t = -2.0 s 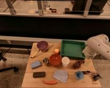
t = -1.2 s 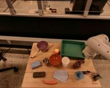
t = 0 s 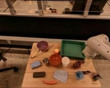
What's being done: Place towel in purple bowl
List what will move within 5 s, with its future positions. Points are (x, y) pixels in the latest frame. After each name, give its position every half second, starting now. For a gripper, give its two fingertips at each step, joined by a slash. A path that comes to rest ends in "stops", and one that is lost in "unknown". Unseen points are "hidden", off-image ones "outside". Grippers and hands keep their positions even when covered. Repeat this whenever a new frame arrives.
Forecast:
robot's right gripper: (85, 65)/(82, 53) (85, 65)/(82, 53) (85, 66)/(82, 53) (85, 68)/(81, 55) (84, 72)/(79, 58) (82, 76)/(76, 62) (80, 79)/(74, 65) (78, 81)/(73, 67) (76, 83)/(70, 68) (73, 84)/(67, 70) (71, 85)/(65, 71)

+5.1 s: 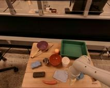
robot's right gripper: (70, 85)/(64, 71) (68, 85)/(62, 71) (67, 85)/(61, 72) (65, 85)/(59, 72) (64, 84)/(58, 72) (64, 84)/(58, 72) (63, 84)/(57, 72) (63, 84)/(57, 72) (63, 84)/(57, 72) (61, 81)/(58, 75) (60, 79)/(59, 77)

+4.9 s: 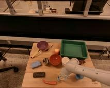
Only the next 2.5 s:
grey-blue towel: (62, 78) (62, 78) (63, 78) (62, 77) (60, 77) (58, 76)
robot's right gripper: (60, 79)/(59, 77) (61, 79)/(60, 77) (61, 78)/(60, 77) (61, 78)/(61, 76) (60, 78)/(59, 76) (58, 77)/(57, 75)

